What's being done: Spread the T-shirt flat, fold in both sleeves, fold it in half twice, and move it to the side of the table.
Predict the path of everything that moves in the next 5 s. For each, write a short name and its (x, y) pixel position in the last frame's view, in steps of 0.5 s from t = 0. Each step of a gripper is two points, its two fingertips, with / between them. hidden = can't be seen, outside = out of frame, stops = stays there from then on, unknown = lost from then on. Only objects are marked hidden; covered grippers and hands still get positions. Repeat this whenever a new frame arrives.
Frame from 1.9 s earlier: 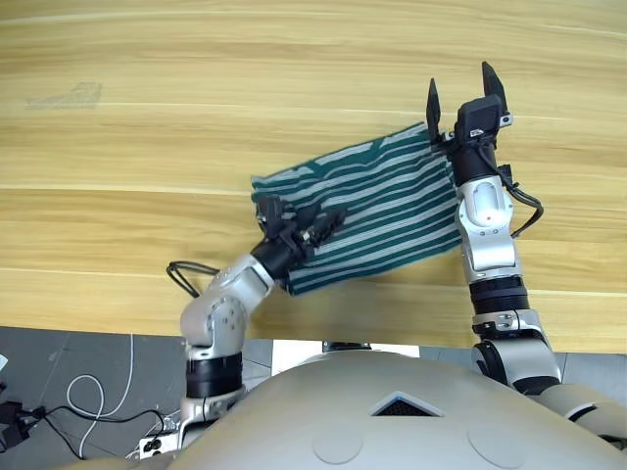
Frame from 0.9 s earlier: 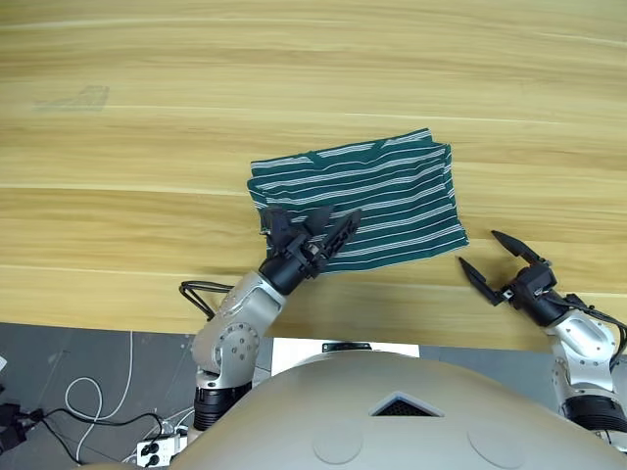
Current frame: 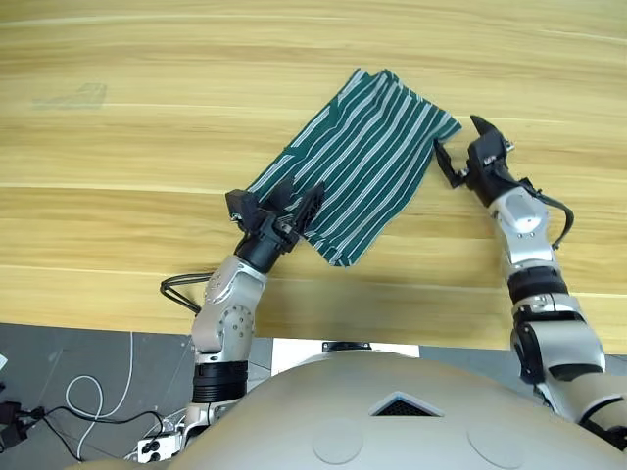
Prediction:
green striped T-shirt: (354, 164) (351, 156) (352, 151) (354, 163) (354, 164) (354, 164) (354, 165) (359, 167) (361, 174) (360, 179) (356, 172)
left gripper: (293, 177)/(323, 182) (277, 139)/(309, 142) (273, 124)/(306, 128) (289, 176)/(320, 184) (282, 190)/(314, 196) (267, 178)/(300, 181) (252, 165)/(286, 164) (234, 142)/(270, 141) (220, 123)/(258, 122) (222, 127)/(259, 126) (218, 94)/(257, 94)
right gripper: (435, 139)/(471, 116) (454, 130)/(493, 121) (467, 121)/(509, 121) (464, 120)/(505, 119) (454, 133)/(494, 126) (430, 166)/(466, 144) (408, 195)/(442, 160) (406, 201)/(437, 167) (398, 212)/(425, 179) (393, 216)/(424, 179) (383, 225)/(408, 190)

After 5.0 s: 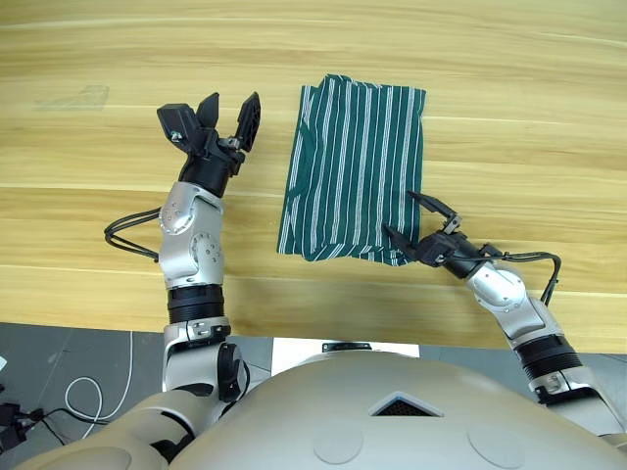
green striped T-shirt: (356, 171) (356, 171) (356, 171) (356, 171) (356, 171) (356, 169) (355, 167) (352, 164) (352, 169) (358, 202) (357, 173)
left gripper: (218, 92)/(257, 92) (197, 127)/(230, 170) (275, 232)/(272, 259) (277, 217)/(273, 246) (295, 213)/(291, 244) (304, 215)/(300, 237) (309, 218)/(305, 228) (308, 215)/(306, 220) (304, 223)/(303, 228) (303, 253)/(302, 257) (298, 163)/(301, 168)
right gripper: (382, 225)/(407, 191) (465, 179)/(494, 144) (423, 241)/(431, 215) (424, 265)/(429, 237) (411, 262)/(415, 229) (402, 254)/(404, 233) (395, 248)/(395, 239) (392, 242)/(390, 235) (400, 247)/(399, 240) (429, 263)/(429, 256) (424, 156)/(429, 148)

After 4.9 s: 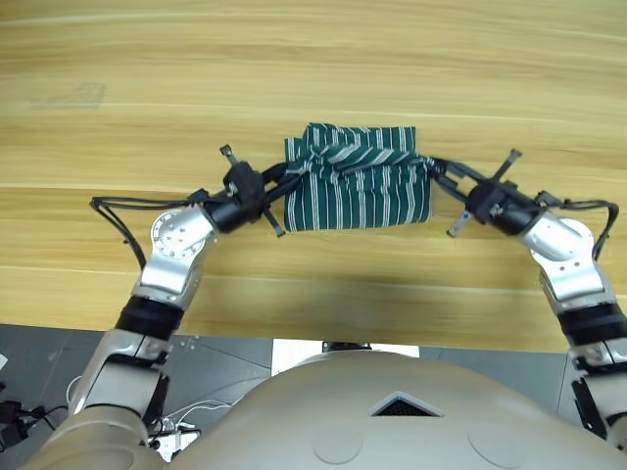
green striped T-shirt: (358, 178) (355, 153) (353, 138) (353, 138) (357, 132) (362, 125) (361, 128) (380, 129) (477, 127) (541, 128) (557, 134)
left gripper: (300, 168)/(303, 173) (291, 141)/(295, 146) (283, 128)/(296, 135) (278, 136)/(309, 151) (301, 136)/(332, 147) (323, 135)/(356, 143) (332, 174)/(359, 189) (331, 201)/(356, 220) (293, 178)/(322, 190) (261, 146)/(295, 152) (240, 101)/(279, 105)
right gripper: (426, 166)/(428, 159) (416, 115)/(431, 104) (400, 93)/(423, 77) (372, 117)/(397, 92) (387, 106)/(415, 89) (402, 96)/(434, 86) (384, 111)/(413, 94) (387, 122)/(413, 101) (473, 121)/(502, 104) (519, 112)/(550, 100) (506, 91)/(539, 84)

